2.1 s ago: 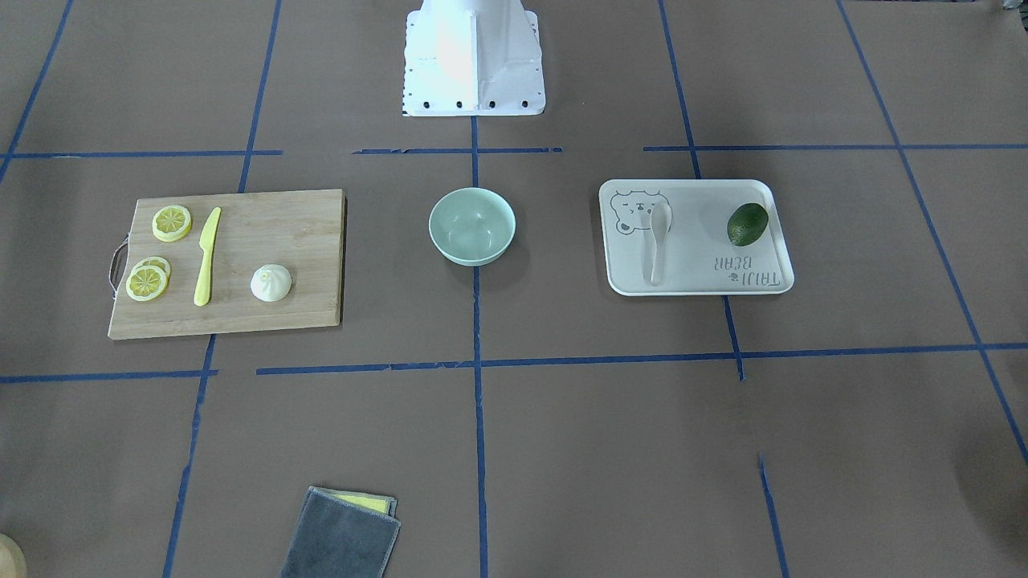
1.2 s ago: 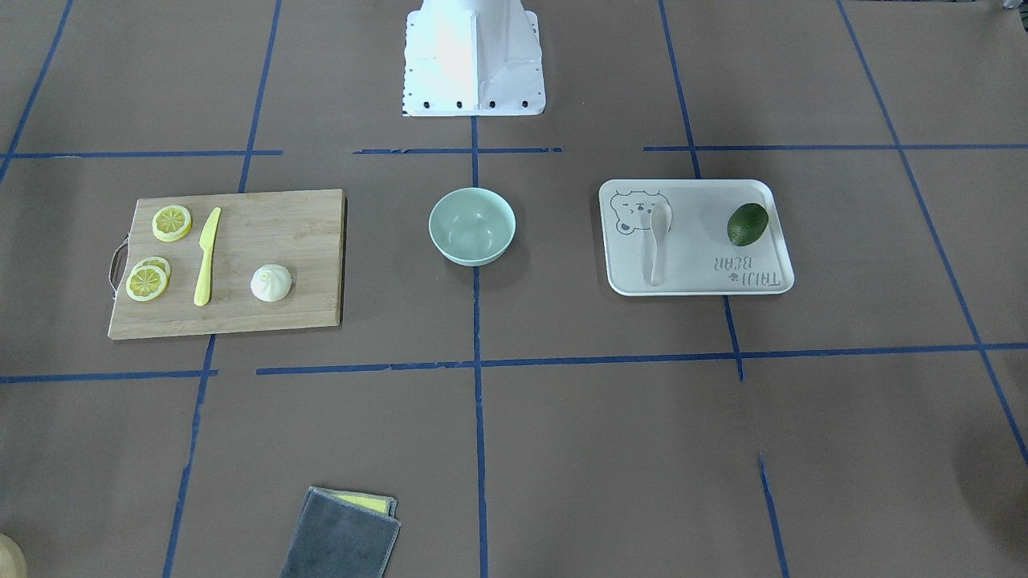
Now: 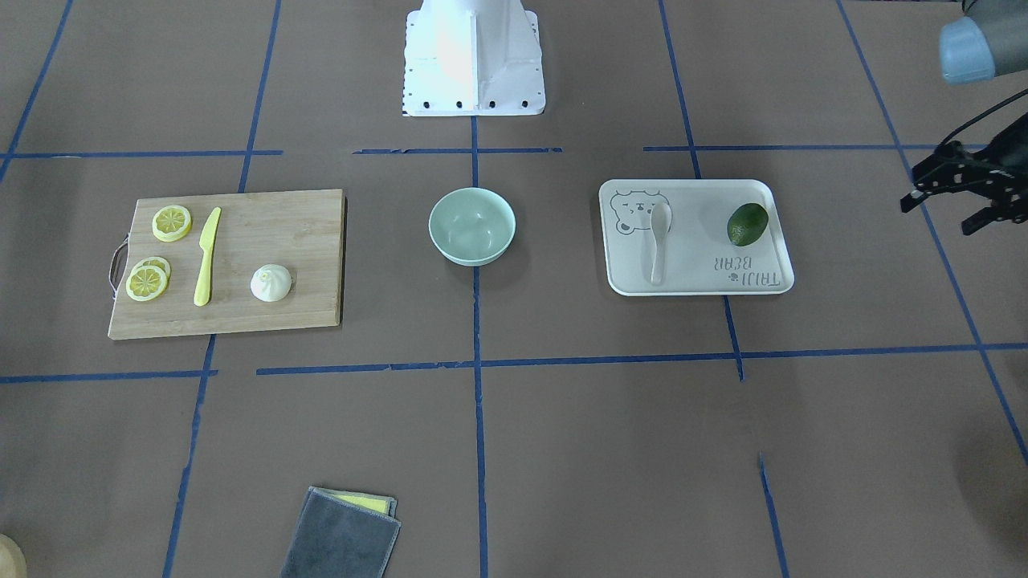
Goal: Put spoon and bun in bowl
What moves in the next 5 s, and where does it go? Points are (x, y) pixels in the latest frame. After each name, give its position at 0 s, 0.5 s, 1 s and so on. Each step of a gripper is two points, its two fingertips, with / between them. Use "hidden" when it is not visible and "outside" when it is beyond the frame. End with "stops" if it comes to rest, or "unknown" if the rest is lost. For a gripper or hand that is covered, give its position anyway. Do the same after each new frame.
white spoon: (657, 241) (657, 241) (657, 241) (657, 241) (657, 241) (646, 239) (630, 236) (594, 236) (535, 240) (490, 242) (489, 242)
robot's left gripper: (943, 231)/(887, 210) (803, 252)/(751, 237) (713, 262)/(662, 249) (683, 265)/(640, 253) (673, 261)/(638, 250) (660, 257)/(650, 255) (644, 250)/(635, 247) (568, 253)/(558, 253) (502, 239)/(493, 241) (509, 237)/(486, 241) (573, 241)/(541, 240)
robot's right gripper: outside outside outside outside outside outside outside outside outside outside (72, 260)/(13, 282)

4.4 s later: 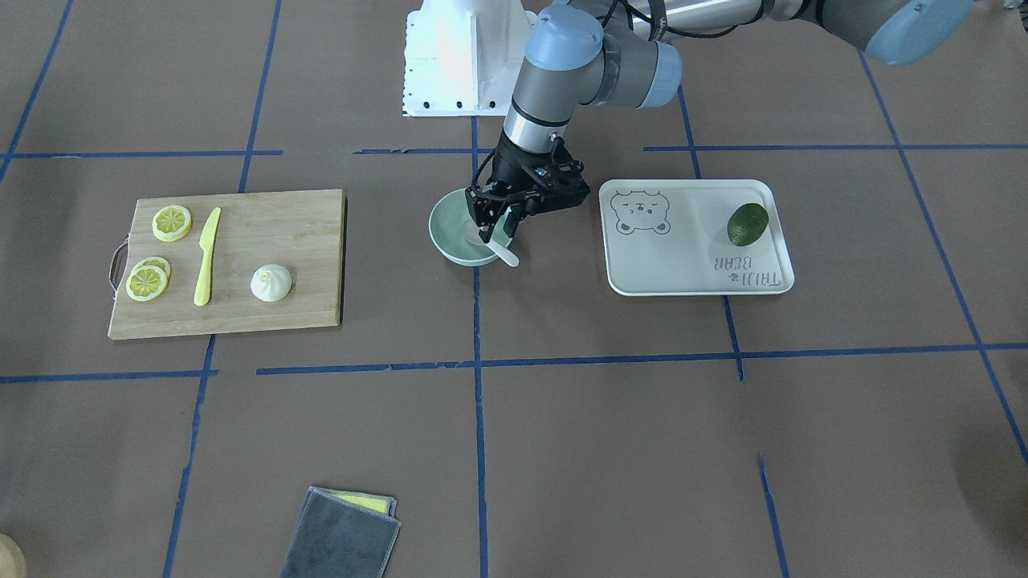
white bun: (271, 283) (271, 283) (271, 283) (271, 283) (271, 283) (271, 283) (281, 286) (338, 269) (431, 228) (457, 218) (466, 215)
robot's left gripper: (501, 238)/(488, 241) (549, 239)/(518, 241) (662, 258)/(624, 252) (700, 265)/(654, 255) (701, 265)/(654, 255) (701, 265)/(654, 255) (701, 264)/(654, 255) (721, 250)/(673, 240) (762, 249)/(713, 240) (775, 250)/(725, 242) (778, 250)/(728, 241)
robot's right gripper: outside (29, 262)/outside (204, 254)/(151, 268) (280, 264)/(228, 275) (294, 278)/(242, 285) (292, 282)/(246, 289) (285, 288)/(275, 290) (341, 280)/(331, 281) (443, 231)/(430, 232) (481, 206)/(454, 209) (485, 203)/(447, 207)

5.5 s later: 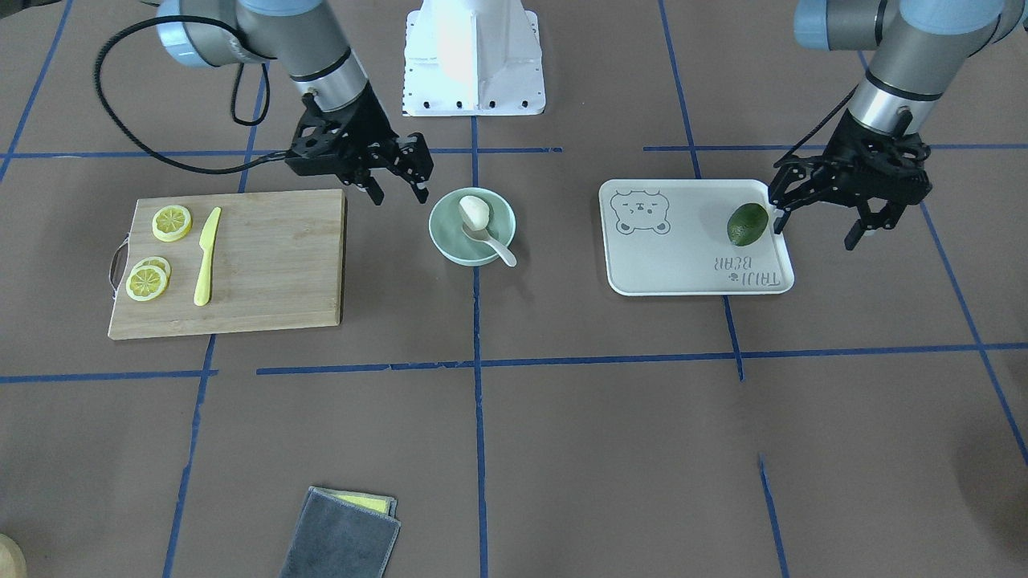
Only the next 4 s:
robot's left gripper: (842, 247)/(778, 233) (997, 248)/(925, 226) outside outside outside outside outside outside outside
robot's right gripper: (424, 201)/(383, 204) (213, 232)/(153, 236) outside outside outside outside outside outside outside

